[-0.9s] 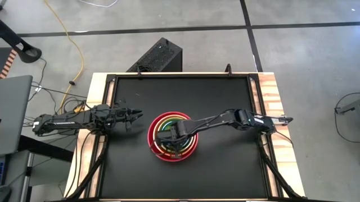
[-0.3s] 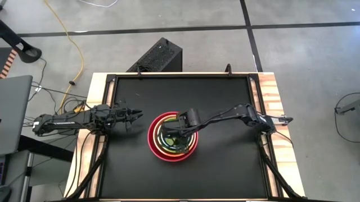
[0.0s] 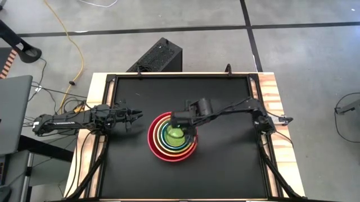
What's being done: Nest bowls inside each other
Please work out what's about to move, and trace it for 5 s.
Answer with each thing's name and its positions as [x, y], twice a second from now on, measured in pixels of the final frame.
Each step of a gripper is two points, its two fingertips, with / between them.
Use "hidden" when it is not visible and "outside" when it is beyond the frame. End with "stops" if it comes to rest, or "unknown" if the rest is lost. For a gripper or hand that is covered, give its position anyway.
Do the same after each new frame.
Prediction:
right gripper: [177, 126]/[179, 132] [200, 111]/[200, 116] [216, 108]/[215, 111] [221, 108]/[221, 109] stops

